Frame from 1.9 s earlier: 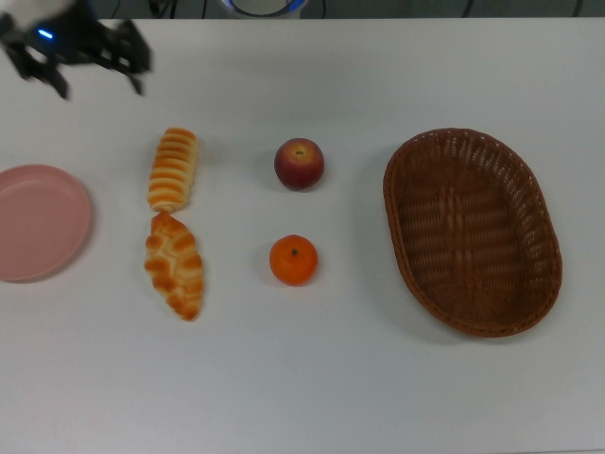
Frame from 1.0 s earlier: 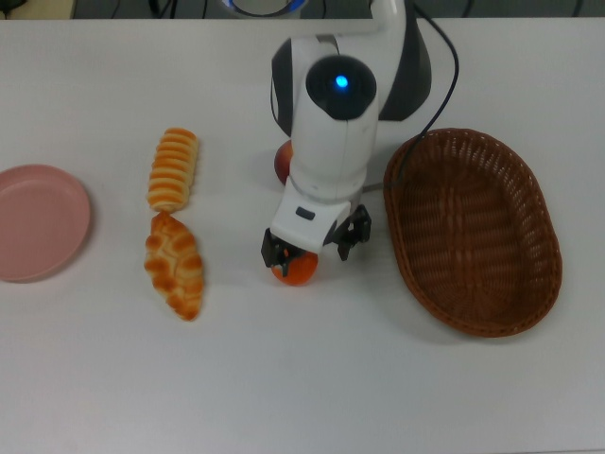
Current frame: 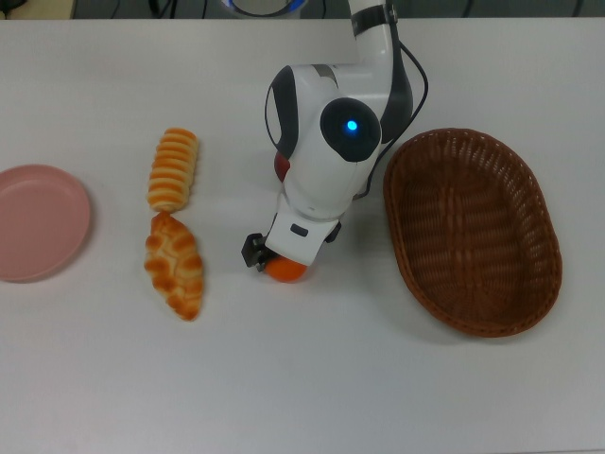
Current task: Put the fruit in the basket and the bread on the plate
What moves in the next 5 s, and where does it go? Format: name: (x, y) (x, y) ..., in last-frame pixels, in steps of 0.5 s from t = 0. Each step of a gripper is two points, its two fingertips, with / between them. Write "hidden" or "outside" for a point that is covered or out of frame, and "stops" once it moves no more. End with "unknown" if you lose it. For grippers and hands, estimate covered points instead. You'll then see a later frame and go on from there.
orange: (286, 257) (351, 241) (478, 213) (468, 268) (448, 286) stops
gripper: (262, 267)/(303, 255) (319, 255)/(367, 243) (456, 209)/(501, 198) (414, 217)/(472, 213) (202, 236)/(264, 248) (130, 230)/(187, 241) (137, 237)/(184, 246) (152, 242)/(169, 245) (136, 241)/(137, 242) (119, 236)/(141, 239) (141, 241)/(195, 245)

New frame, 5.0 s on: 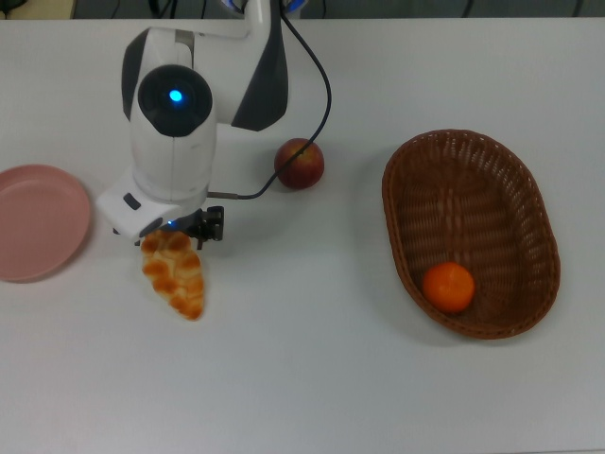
braided pointed bread: (173, 267) (173, 267) (174, 266) (121, 254) (45, 231) (22, 213) (30, 217) stops
gripper: (141, 241)/(195, 245) (152, 248)/(205, 250) (164, 251)/(187, 252) (147, 249)/(158, 250) (20, 206)/(31, 209) (8, 194)/(36, 202) (40, 205)/(101, 215) (209, 168)/(266, 160) (287, 143)/(335, 126) (280, 158)/(324, 140) (274, 173)/(312, 156)

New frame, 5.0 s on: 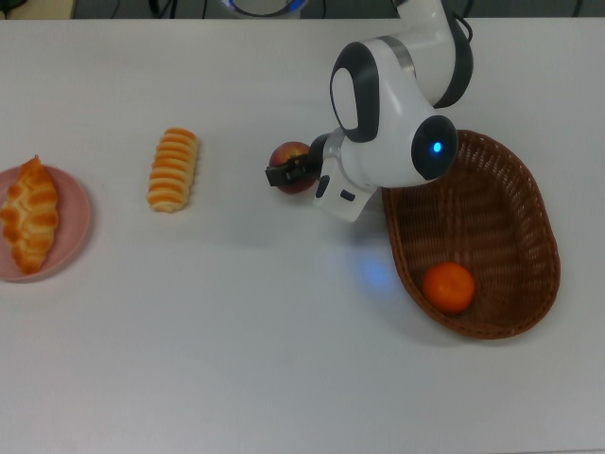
red apple: (293, 167) (321, 166) (424, 190) (454, 212) (454, 221) stops
ridged bread roll: (173, 170) (173, 170) (173, 170) (173, 170) (173, 170) (173, 170) (173, 170) (170, 170) (160, 168) (60, 167) (5, 190)
gripper: (273, 173)/(312, 157) (300, 172)/(344, 156) (423, 202)/(462, 183) (424, 208)/(466, 190) (288, 156)/(340, 142) (156, 143)/(212, 130) (149, 172)/(200, 158) (155, 172)/(180, 165) (160, 174)/(170, 172) (40, 168)/(53, 169) outside/(5, 209)

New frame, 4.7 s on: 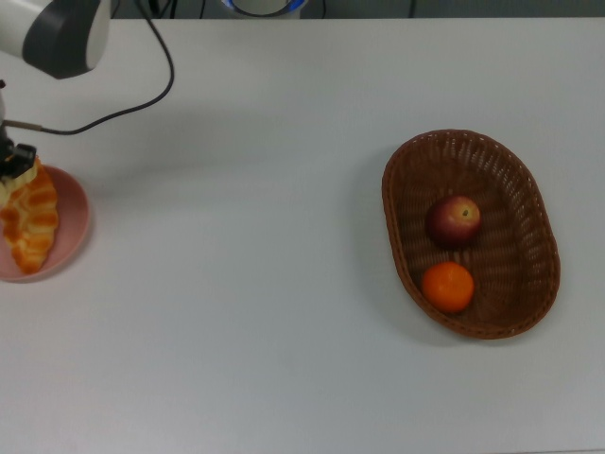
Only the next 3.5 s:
ridged bread roll: (8, 166) (3, 208) (6, 218) stops
gripper: outside outside/(10, 210) outside/(36, 212) (20, 155)/(91, 159) (105, 111)/(175, 106) (101, 112)/(170, 107) (92, 109)/(161, 106) (101, 92)/(170, 88)

